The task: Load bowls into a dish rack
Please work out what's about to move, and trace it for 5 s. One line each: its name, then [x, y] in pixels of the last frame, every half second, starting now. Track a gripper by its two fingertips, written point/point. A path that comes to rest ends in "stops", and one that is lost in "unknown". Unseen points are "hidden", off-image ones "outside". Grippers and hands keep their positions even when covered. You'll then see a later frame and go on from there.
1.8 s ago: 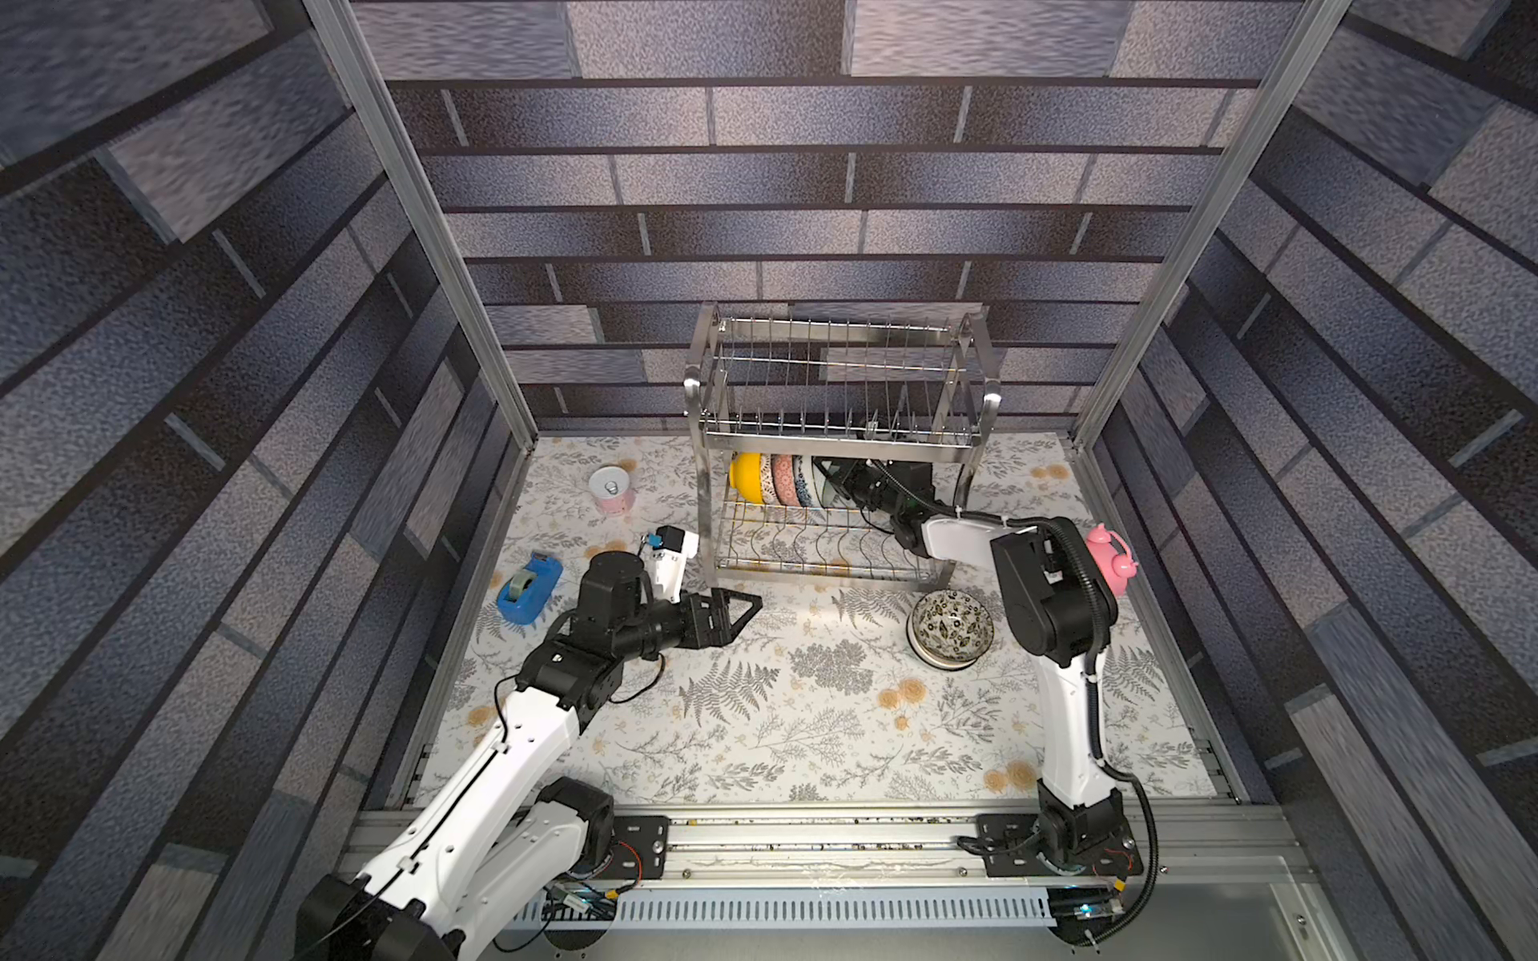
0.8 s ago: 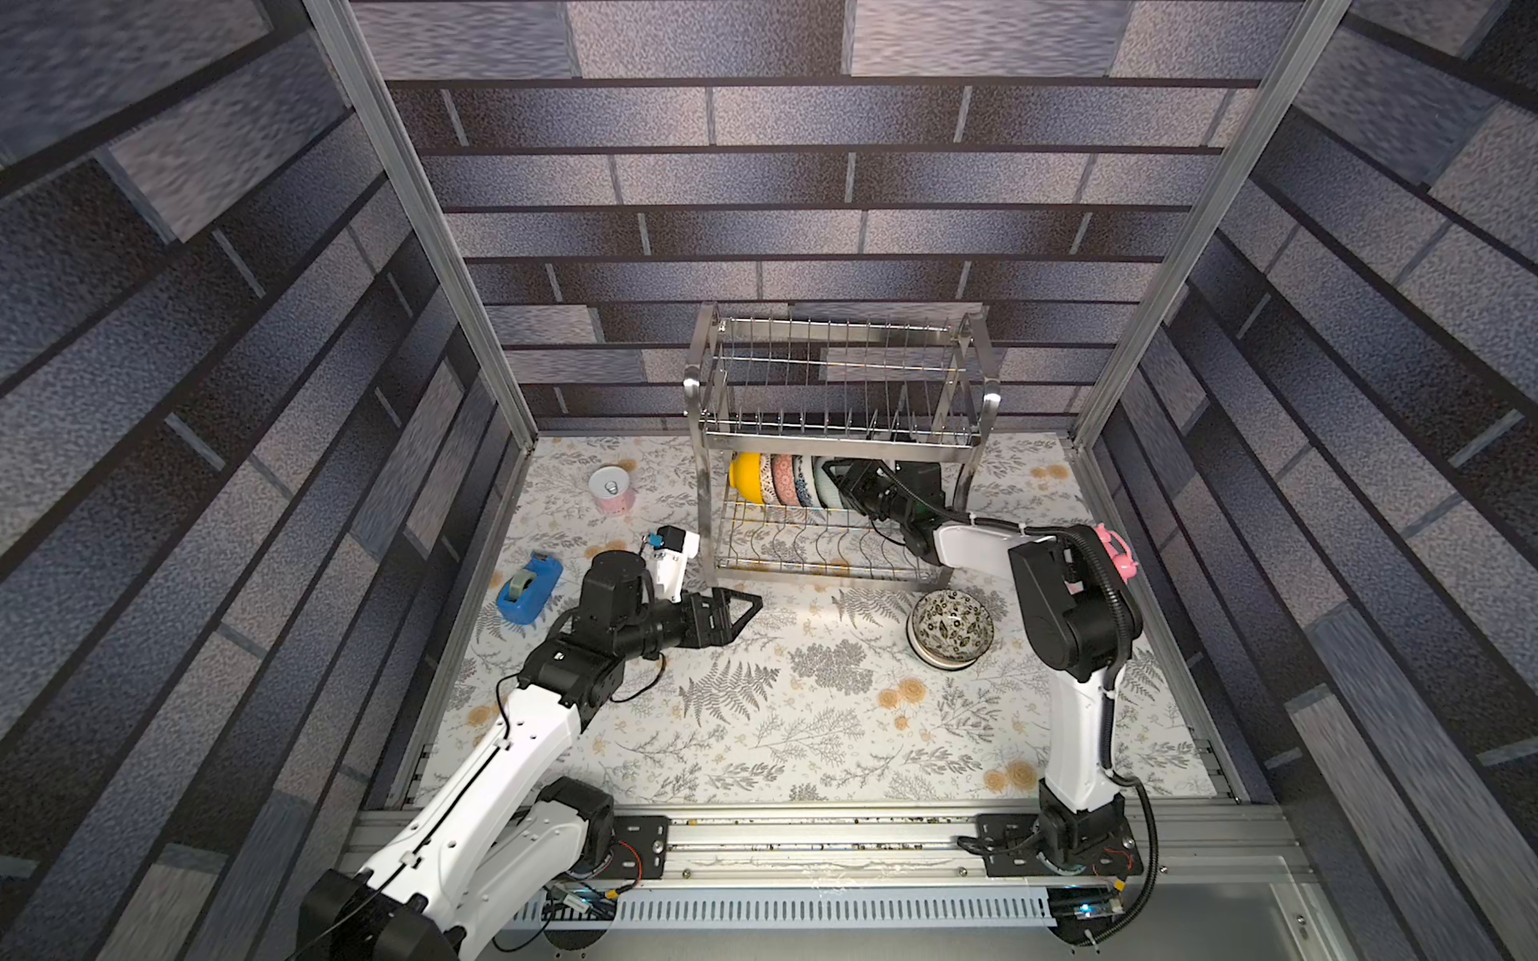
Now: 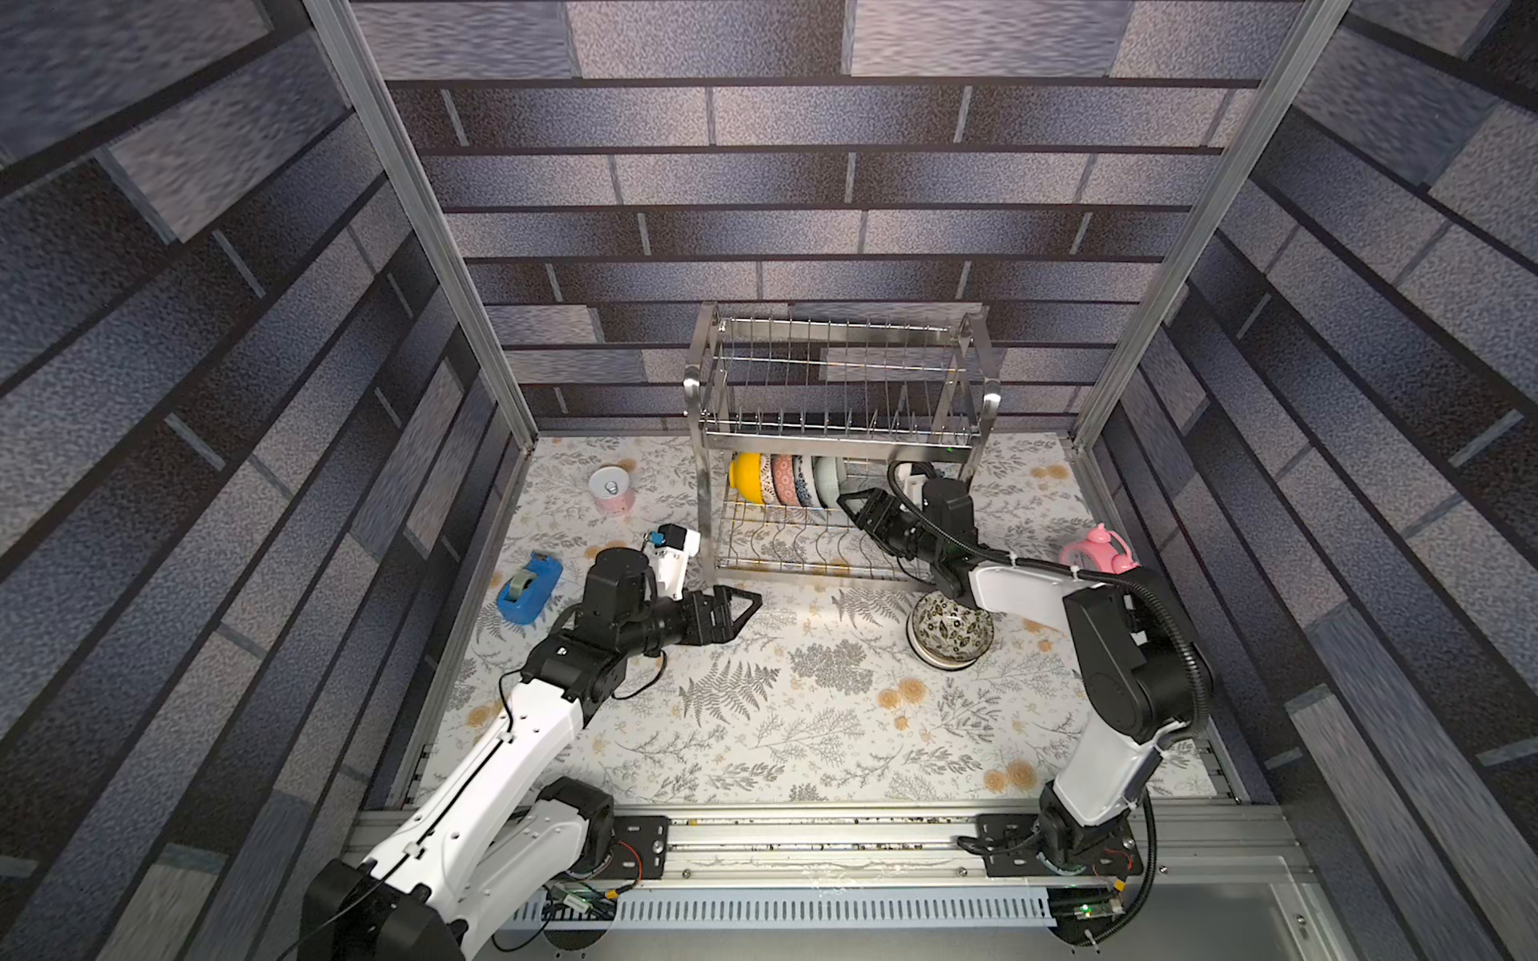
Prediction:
robot's left gripper: [718, 602]/[760, 602] [714, 594]/[759, 593] [727, 602]/[772, 603] [742, 607]/[786, 610] stops
robot's right gripper: [838, 499]/[858, 517] [820, 534]/[852, 540] [829, 587]/[879, 575] [867, 626]/[924, 607] [900, 649]/[942, 636] [913, 651]/[939, 643] [919, 653]/[938, 647] [924, 650]/[931, 648] [927, 636]/[930, 635] [929, 625]/[931, 624] [901, 615]/[904, 614]

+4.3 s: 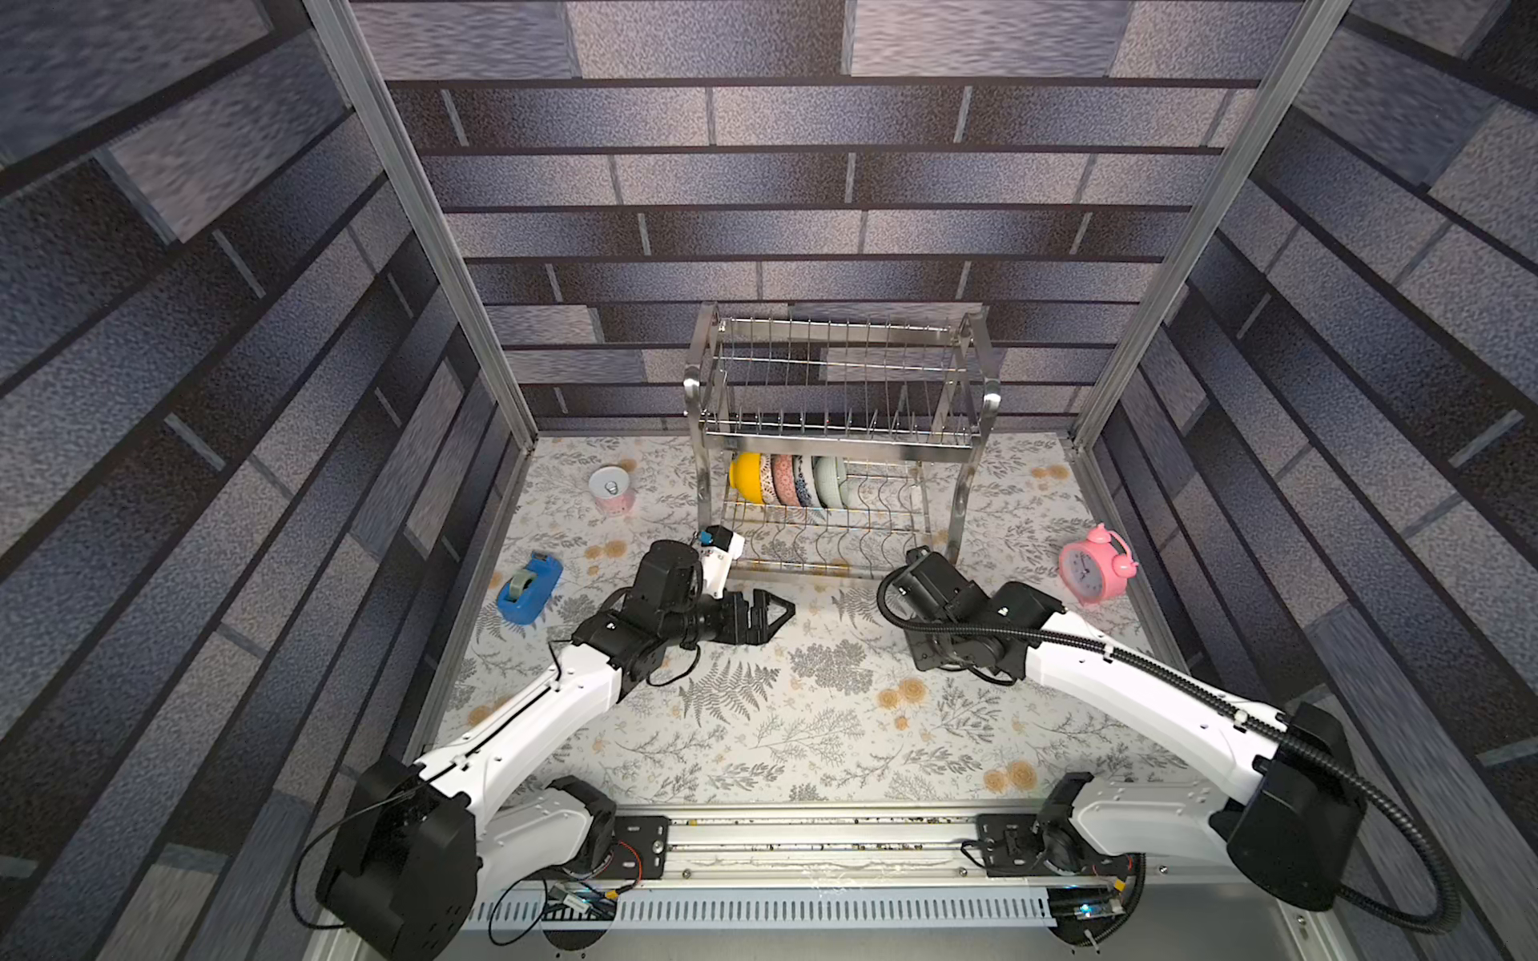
pink bowl with black floral interior: hidden hidden [848, 596] [827, 580] [800, 556] [775, 542] [759, 536] [743, 529] stops
robot's left gripper: [750, 607]/[794, 610] [750, 608]/[794, 611] [748, 605]/[793, 609] [737, 594]/[781, 598] [728, 589]/[772, 593] [723, 595]/[768, 598] [718, 602]/[762, 603] stops
robot's right gripper: [928, 633]/[931, 633] [918, 612]/[920, 612] [866, 605]/[868, 604] [829, 573]/[830, 573] [804, 546]/[805, 546] [789, 528]/[790, 529] [772, 520]/[773, 522] [757, 510]/[757, 511] stops

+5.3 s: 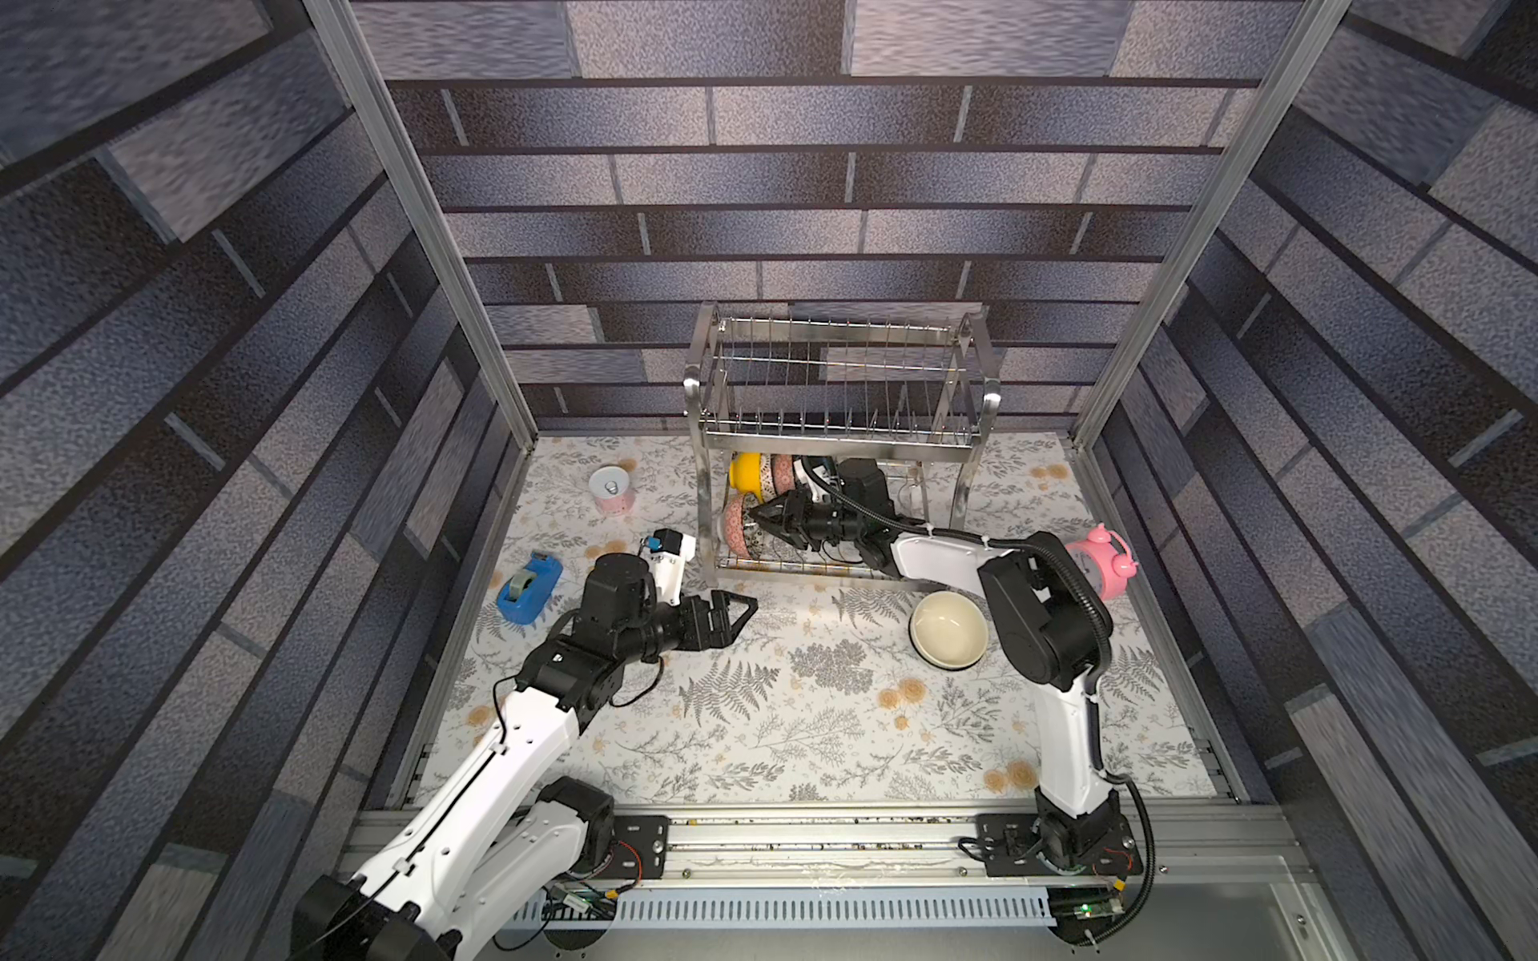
robot's left gripper: [709, 607]/[755, 605] [707, 606]/[752, 603] [718, 607]/[761, 603] [744, 615]/[787, 617] [751, 612]/[794, 616] stops
robot's right gripper: [751, 513]/[760, 523] [771, 528]/[788, 542] [794, 569]/[825, 575] [816, 628]/[867, 613] [858, 635]/[916, 617] [879, 642]/[931, 630] [890, 639]/[922, 633] [904, 632]/[921, 631] [910, 629]/[915, 629] [918, 621]/[922, 620] [882, 608]/[886, 608]

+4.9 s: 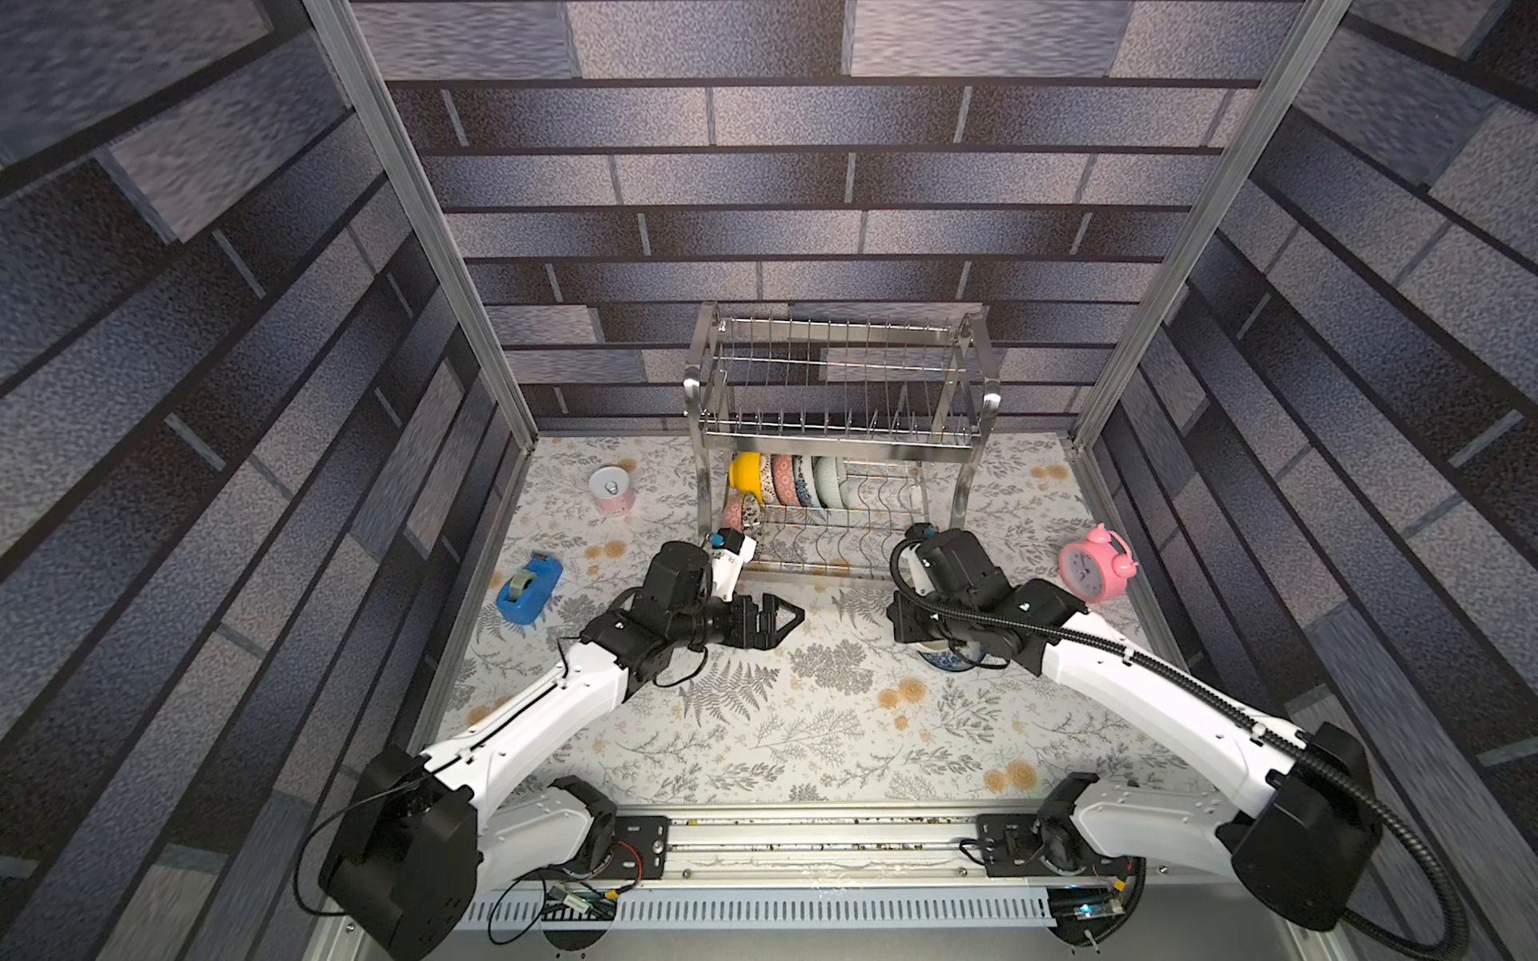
cream bowl: hidden [860, 599] [832, 578] [809, 559] [786, 541] [775, 535] [768, 530] stops
robot's left gripper: [759, 610]/[803, 616] [748, 605]/[794, 612] [726, 602]/[773, 607] [716, 605]/[763, 609] stops
robot's right gripper: [891, 611]/[895, 610] [842, 587]/[845, 587] [805, 556]/[808, 557] [789, 539]/[791, 540] [778, 521]/[779, 523] [774, 513]/[775, 515] stops

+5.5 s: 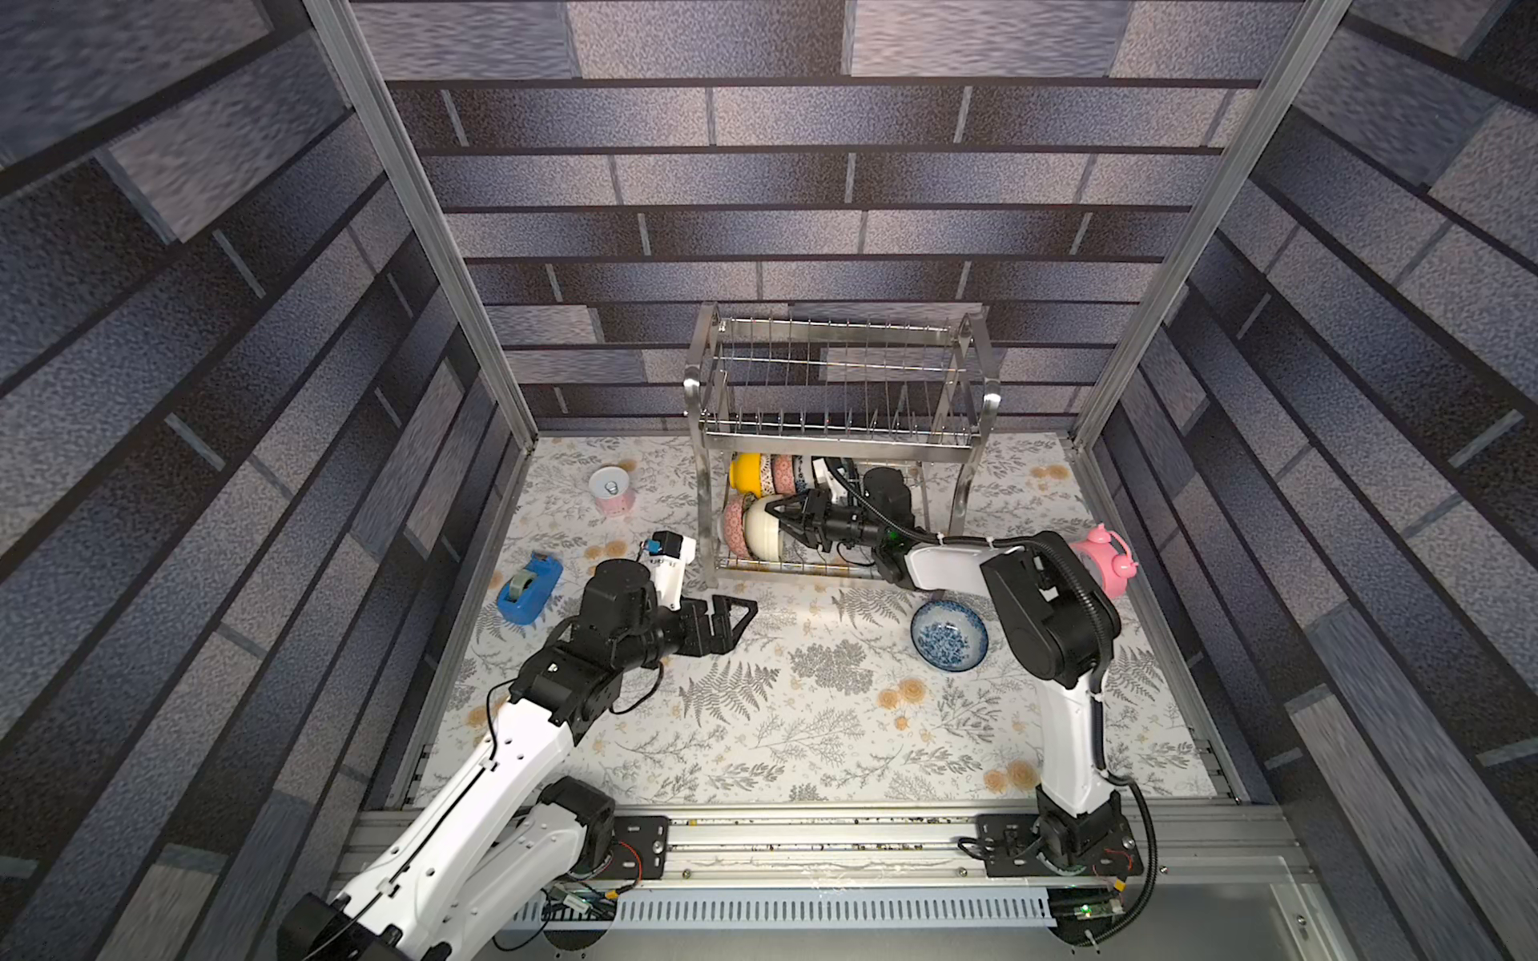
robot's left gripper: [707, 606]/[755, 607] [708, 605]/[756, 606] [717, 610]/[765, 611] [734, 608]/[781, 612] [752, 613]/[797, 621] [757, 618]/[802, 626] [771, 626]/[815, 637] stops
robot's right gripper: [767, 507]/[771, 518] [784, 524]/[798, 536] [810, 564]/[838, 569] [837, 608]/[880, 602] [884, 635]/[946, 625] [896, 658]/[958, 649] [904, 665]/[943, 656] [911, 663]/[928, 658] [920, 651]/[923, 650] [914, 650]/[918, 649] [873, 642]/[876, 641]

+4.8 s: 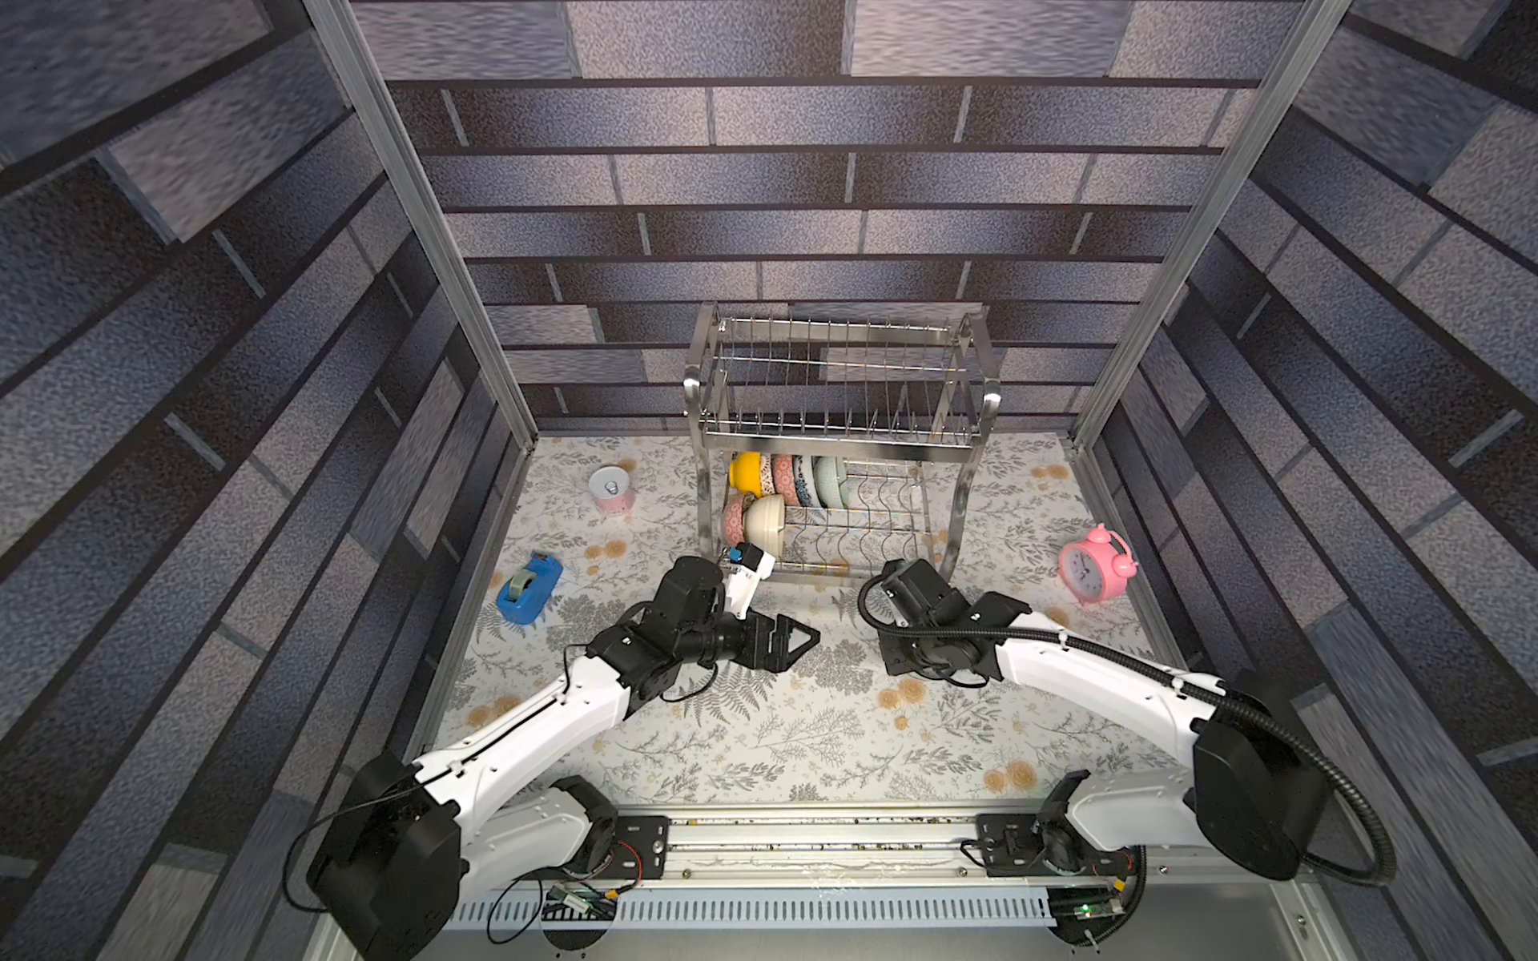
blue and white patterned bowl: hidden [880, 627] [853, 603] [827, 578] [816, 560] [805, 542] [795, 532] stops
robot's left gripper: [776, 626]/[819, 639] [765, 617]/[809, 630] [751, 608]/[796, 619] [739, 602]/[784, 611] [733, 605]/[778, 613] stops
robot's right gripper: [889, 648]/[892, 648] [858, 632]/[861, 631] [841, 591]/[843, 591] [821, 564]/[823, 565] [813, 538]/[814, 540] [810, 517]/[812, 519] [800, 506]/[801, 508] [792, 499]/[792, 501] [791, 506]/[792, 508] [795, 510]/[797, 512] [798, 512]/[804, 523]

